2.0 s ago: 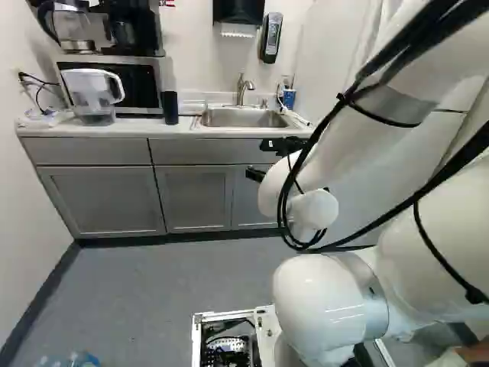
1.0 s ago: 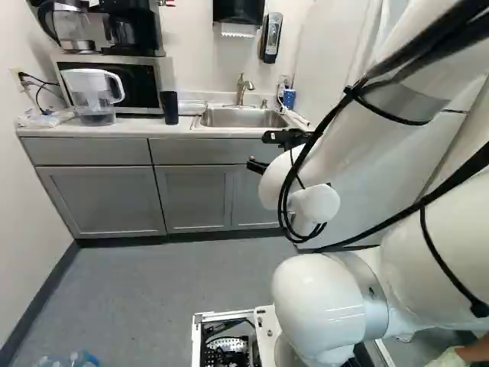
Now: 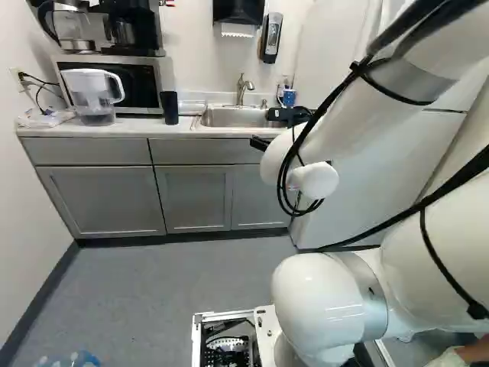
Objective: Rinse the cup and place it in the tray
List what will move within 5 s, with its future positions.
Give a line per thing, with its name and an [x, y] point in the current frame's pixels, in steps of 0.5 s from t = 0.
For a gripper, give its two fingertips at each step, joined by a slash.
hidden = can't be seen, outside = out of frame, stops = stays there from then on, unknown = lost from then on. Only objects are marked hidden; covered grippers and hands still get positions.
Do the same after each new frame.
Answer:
black two-finger gripper: [254, 136]/[292, 137] [254, 125]/[292, 126] [254, 114]/[292, 115] [254, 105]/[292, 106] [254, 98]/[292, 99] [254, 91]/[292, 93] [254, 85]/[292, 87] [254, 79]/[292, 81] [255, 73]/[293, 75] [256, 68]/[294, 69] [257, 67]/[294, 68]

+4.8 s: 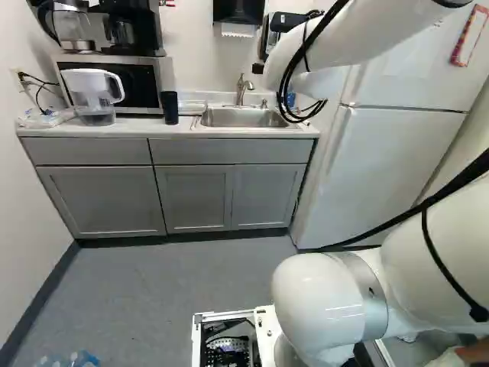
dark blue cup: [170, 108] [170, 108] [168, 109] [166, 109] [158, 112] [154, 115] [163, 116] [174, 118] [182, 120] [181, 121] [177, 123]

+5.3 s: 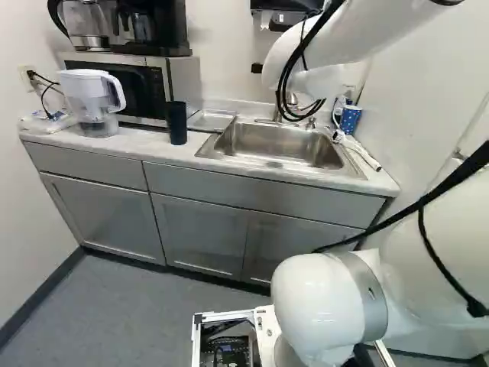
black two-finger gripper: [256, 67]/[293, 69] [254, 71]/[290, 73] [253, 75]/[287, 78] [254, 79]/[286, 82] [255, 82]/[286, 85] [255, 84]/[286, 87] [256, 85]/[286, 88] [256, 81]/[284, 84] [257, 80]/[285, 83] [259, 81]/[288, 85] [263, 85]/[293, 89]

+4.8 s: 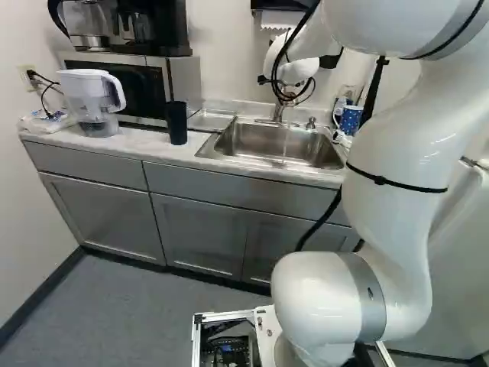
black two-finger gripper: [261, 83]/[291, 86] [264, 88]/[296, 93] [268, 95]/[302, 100] [272, 108]/[308, 115] [274, 125]/[313, 131] [274, 136]/[313, 139] [265, 136]/[303, 138] [254, 135]/[290, 137] [240, 136]/[277, 135] [228, 137]/[264, 134] [215, 137]/[251, 133]

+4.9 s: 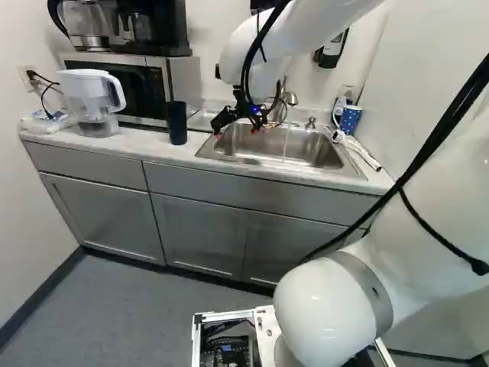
black two-finger gripper: [218, 137]/[254, 133] [204, 137]/[240, 132] [189, 138]/[226, 132] [174, 140]/[212, 132] [166, 140]/[202, 133] [162, 136]/[198, 130] [159, 132]/[195, 128] [159, 129]/[194, 125] [158, 126]/[194, 123] [157, 123]/[193, 121] [160, 121]/[192, 121]

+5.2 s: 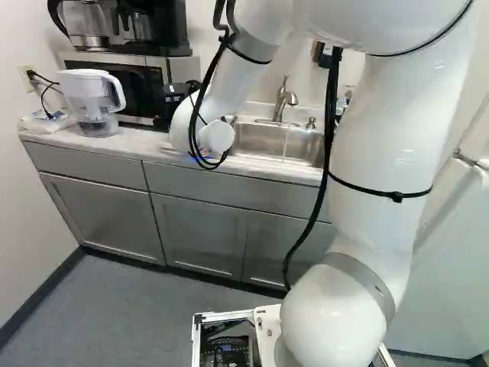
dark blue cup: [176, 123] [180, 119] [189, 111] [202, 101] [216, 95] [228, 96] [240, 99] [251, 103] hidden hidden hidden
black two-finger gripper: [161, 121]/[191, 121] [169, 118]/[192, 118] [180, 110]/[199, 110] [193, 100]/[212, 100] [207, 94]/[226, 95] [219, 95]/[238, 96] [231, 98]/[250, 99] [242, 102]/[261, 103] [252, 109]/[271, 111] [261, 118]/[280, 119] [268, 125]/[287, 126]

